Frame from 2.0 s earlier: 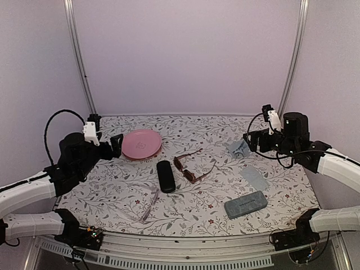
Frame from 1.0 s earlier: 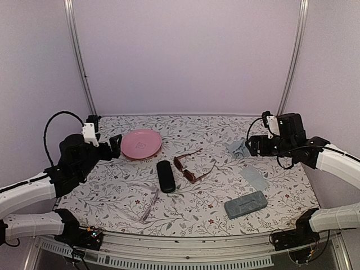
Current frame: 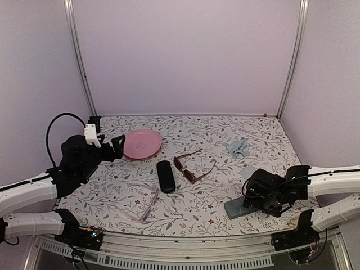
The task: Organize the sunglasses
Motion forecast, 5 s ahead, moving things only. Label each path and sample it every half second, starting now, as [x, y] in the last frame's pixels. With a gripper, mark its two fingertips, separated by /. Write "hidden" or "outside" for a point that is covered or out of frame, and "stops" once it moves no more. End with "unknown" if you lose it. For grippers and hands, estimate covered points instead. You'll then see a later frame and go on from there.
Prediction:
grey glasses case with green lining: [246, 205] [246, 205] [244, 202] [232, 197] [230, 197] [230, 197] [230, 197] [227, 194] [215, 184] [182, 160] [168, 162]
robot's left gripper: [104, 137]/[124, 137] [103, 138]/[123, 139] [104, 139]/[125, 140] [105, 140]/[126, 142] [108, 142]/[129, 144] [112, 142]/[132, 144] [113, 142]/[133, 144] [114, 142]/[134, 145] [120, 143]/[139, 148] [144, 146]/[154, 162] [159, 153]/[160, 172]
robot's right gripper: [244, 203]/[266, 210] [242, 202]/[263, 212] [239, 191]/[259, 201] [216, 179]/[237, 183] [221, 191]/[242, 187] [224, 204]/[245, 198] [224, 209]/[243, 201] [225, 206]/[241, 198] [214, 194]/[227, 187] [183, 170]/[192, 159] [176, 176]/[180, 161]

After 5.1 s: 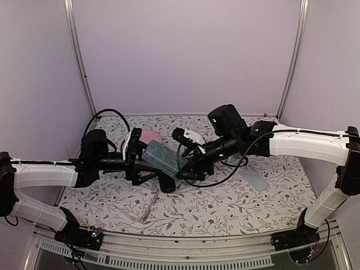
grey glasses case with green lining: [166, 163] [164, 165] [166, 166] [167, 165] [168, 163] [171, 167] [174, 170] [176, 171] [177, 172] [179, 172] [179, 174]
robot's left gripper: [160, 153]/[161, 172] [162, 157]/[160, 173] [163, 160]/[161, 174] [164, 159]/[163, 172] [165, 158]/[164, 170] [166, 160]/[166, 173] [167, 165]/[166, 181] [166, 173]/[165, 189] [166, 174]/[165, 189] [168, 175]/[167, 189] [169, 178]/[168, 191]
robot's right gripper: [176, 177]/[179, 162] [177, 180]/[178, 166] [178, 180]/[178, 166] [175, 179]/[177, 162] [172, 178]/[175, 164] [176, 178]/[177, 166] [182, 173]/[181, 166] [184, 168]/[184, 164] [189, 170]/[193, 162] [190, 173]/[193, 165] [193, 171]/[194, 168]

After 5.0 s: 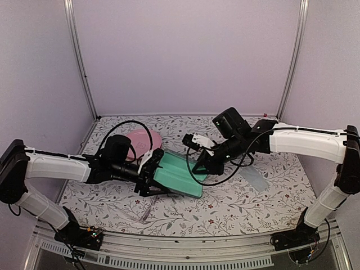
grey glasses case with green lining: [179, 174] [180, 174] [188, 170] [209, 174] [219, 178] [219, 183] [212, 181] [208, 179] [209, 176] [209, 178] [209, 179]
brown sunglasses: [192, 167] [192, 167] [192, 167] [192, 167] [192, 167] [192, 167] [187, 164] [184, 162] [181, 159] stops
robot's left gripper: [169, 177]/[168, 190] [169, 179]/[168, 191] [167, 169]/[169, 186] [160, 156]/[167, 173] [159, 154]/[167, 170] stops
robot's right gripper: [193, 171]/[194, 167] [194, 171]/[195, 168] [201, 169]/[202, 166] [222, 173]/[224, 171] [232, 177]/[235, 175] [232, 184]/[234, 182] [225, 184]/[228, 182] [219, 173]/[221, 171] [220, 172]/[222, 169] [219, 176]/[221, 173] [216, 175]/[222, 167]

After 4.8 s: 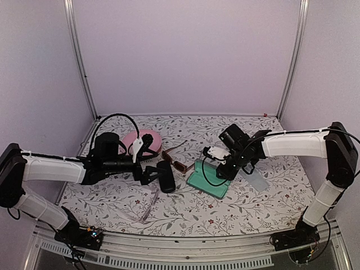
rectangular light blue cleaning cloth: [254, 178] [254, 178] [254, 178] [254, 178] [254, 178] [254, 178] [254, 178] [254, 178] [254, 178] [252, 181] [245, 192]
robot's left gripper: [157, 155]/[165, 172] [156, 155]/[165, 171] [152, 152]/[165, 164] [152, 152]/[165, 163] [153, 152]/[167, 164] [154, 153]/[167, 164] [154, 153]/[167, 164] [154, 154]/[167, 164] [155, 155]/[168, 166] stops
robot's right gripper: [217, 177]/[222, 170] [218, 167]/[226, 157] [244, 157]/[254, 155] [246, 178]/[255, 178] [247, 185]/[255, 185] [250, 186]/[255, 187] [249, 189]/[250, 190] [248, 189]/[254, 189] [250, 191]/[252, 191] [250, 192]/[250, 192] [243, 195]/[244, 195]

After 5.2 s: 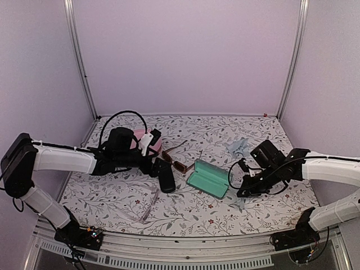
rectangular light blue cleaning cloth: [242, 198] [198, 206] [194, 213] [207, 216] [208, 214] [208, 213] [208, 213] [208, 213] [207, 212] stops
robot's left gripper: [158, 155]/[171, 166] [155, 149]/[168, 161] [158, 160]/[170, 174] [170, 181]/[178, 198] [187, 200]/[192, 219] [205, 206]/[207, 223] [203, 215]/[204, 226] [203, 216]/[203, 221] [200, 213]/[201, 217] [199, 207]/[200, 212] [196, 200]/[199, 206]
robot's right gripper: [238, 195]/[238, 195] [199, 199]/[200, 199] [213, 214]/[213, 214] [220, 205]/[220, 204] [219, 204]/[223, 202] [227, 200]/[233, 199] [227, 201]/[233, 201] [227, 202]/[232, 202] [226, 202]/[231, 202] [224, 201]/[229, 201] [223, 201]/[228, 201]

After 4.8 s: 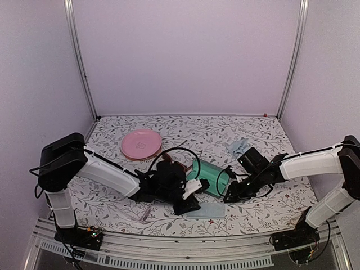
robot's left gripper: [197, 202]/[199, 207] [194, 199]/[198, 205] [188, 201]/[192, 208] [188, 204]/[190, 208] [187, 206]/[188, 208] [187, 207]/[187, 207] [188, 207]/[188, 207] [190, 203]/[190, 203] [188, 203]/[190, 207] [188, 204]/[190, 208] [188, 206]/[190, 208]

